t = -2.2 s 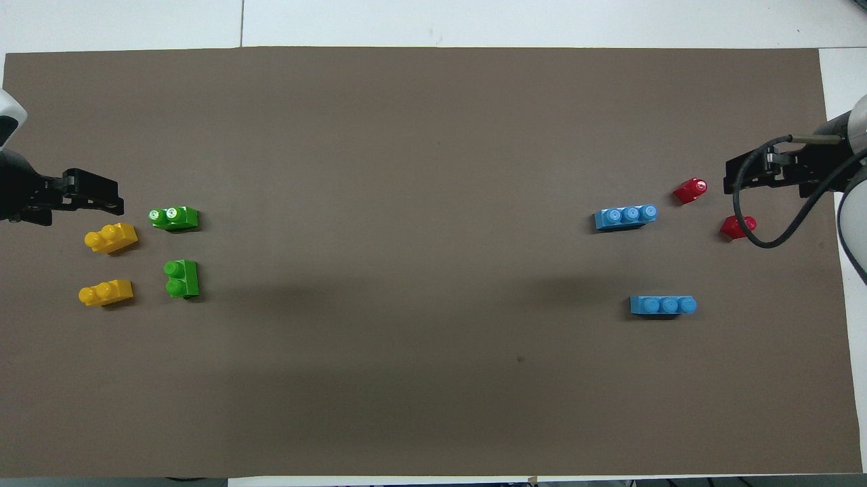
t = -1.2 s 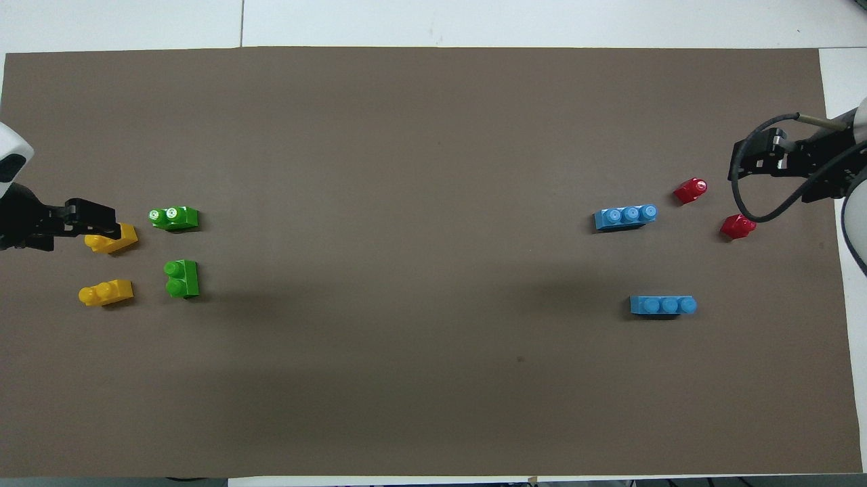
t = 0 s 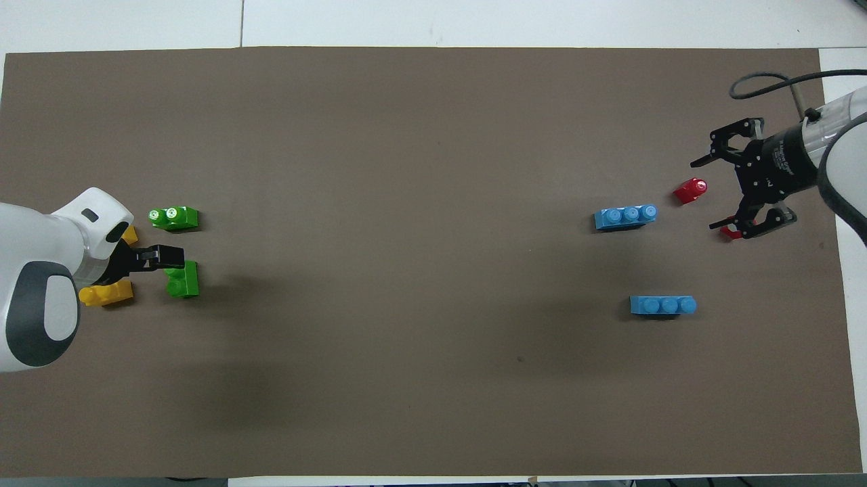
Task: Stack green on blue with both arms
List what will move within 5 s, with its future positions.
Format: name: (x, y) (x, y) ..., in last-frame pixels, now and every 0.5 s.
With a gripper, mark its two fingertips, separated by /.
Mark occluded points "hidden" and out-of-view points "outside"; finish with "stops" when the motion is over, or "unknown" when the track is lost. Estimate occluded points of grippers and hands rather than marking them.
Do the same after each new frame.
green toy brick: (182, 279) (182, 279) (182, 279) (181, 276) (178, 266) (180, 256) (183, 256) (192, 251) (204, 244) (218, 238) (238, 231)
long blue toy brick: (625, 216) (625, 216) (625, 216) (625, 216) (625, 216) (625, 216) (625, 222) (597, 213) (559, 199) (465, 217) (425, 237)
robot's left gripper: (177, 261)/(125, 268) (196, 267)/(147, 275) (200, 271)/(152, 280) (190, 276)/(172, 279) (185, 257)/(167, 262) (190, 247)/(173, 256) (192, 246)/(176, 256) (194, 242)/(178, 253) (208, 232)/(195, 247) (224, 226)/(214, 243) (234, 221)/(228, 239)
robot's right gripper: (711, 223)/(694, 167) (686, 236)/(671, 185) (669, 243)/(656, 195) (657, 242)/(647, 195) (653, 245)/(644, 199) (646, 242)/(640, 200) (642, 236)/(638, 207) (641, 225)/(637, 208) (585, 204)/(583, 185) (467, 227)/(467, 208) (443, 249)/(442, 231)

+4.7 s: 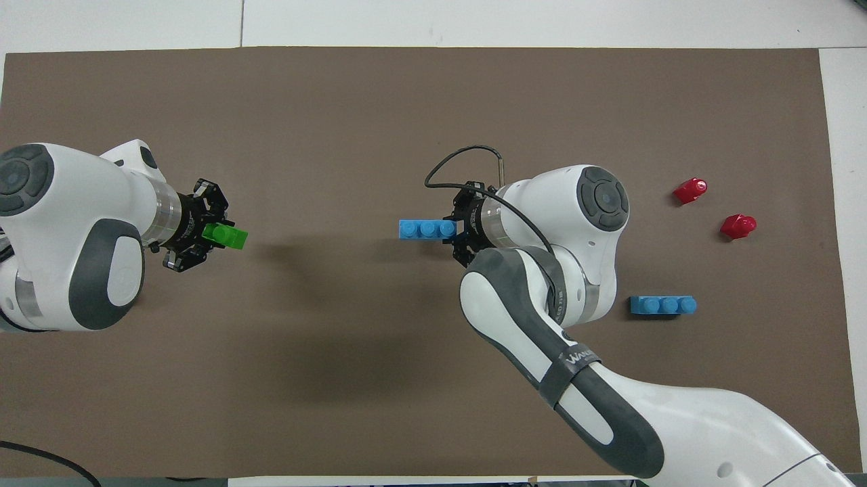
green toy brick: (225, 235) (249, 227) (294, 212) (360, 217) (387, 220) hidden hidden hidden hidden hidden (410, 243)
long blue toy brick: (428, 230) (423, 243) stops
robot's left gripper: (226, 223)/(218, 241) (247, 216)/(244, 235) (291, 203)/(292, 223) (357, 208)/(359, 227) (386, 208)/(391, 225) (400, 220)/(404, 238) (399, 227)/(402, 245) (404, 231)/(406, 249) (408, 236)/(411, 254) stops
robot's right gripper: (447, 239)/(447, 221) (441, 251)/(441, 234) stops

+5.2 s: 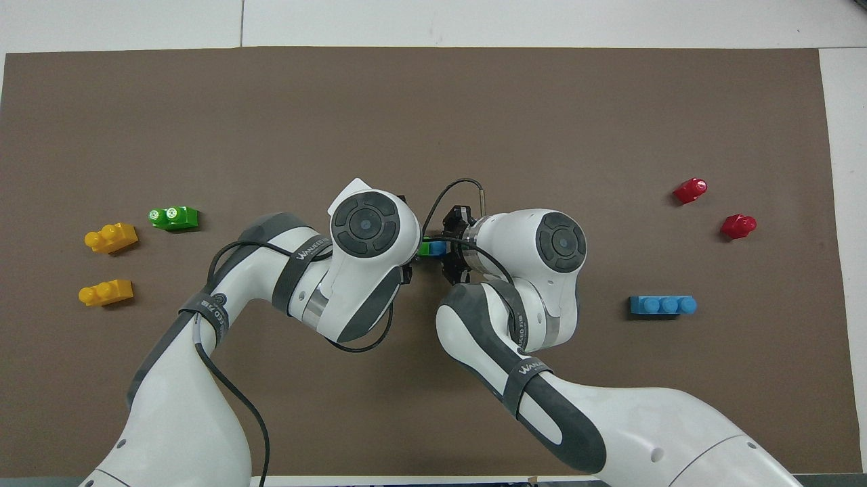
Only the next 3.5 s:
robot's left gripper: (404, 230)/(406, 256) (364, 181)/(371, 232) (284, 175)/(279, 232) (201, 174)/(178, 229) (141, 217)/(86, 255) (135, 221)/(74, 251) (121, 220)/(54, 241) (95, 208)/(23, 221)
robot's right gripper: (439, 255)/(439, 237) (448, 267)/(449, 222) (468, 245)/(471, 196) (530, 216)/(527, 160) (629, 190)/(599, 138) (740, 192)/(680, 166) (786, 202)/(716, 194) (796, 206)/(726, 200)

